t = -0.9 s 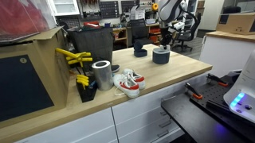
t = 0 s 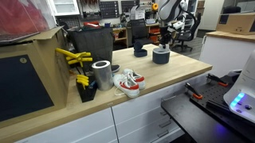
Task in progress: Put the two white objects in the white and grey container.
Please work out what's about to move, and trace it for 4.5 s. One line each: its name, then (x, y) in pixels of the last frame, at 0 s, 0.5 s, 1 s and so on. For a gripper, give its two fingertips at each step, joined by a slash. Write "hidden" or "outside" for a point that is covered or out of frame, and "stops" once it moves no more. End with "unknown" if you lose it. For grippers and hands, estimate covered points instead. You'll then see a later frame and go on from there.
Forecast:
gripper: (166, 47)/(164, 48) (167, 45)/(161, 48) (166, 40)/(157, 42) (168, 34)/(158, 37) (167, 31)/(157, 34) (166, 23)/(156, 26) (165, 19)/(154, 21) (165, 17)/(154, 19) stops

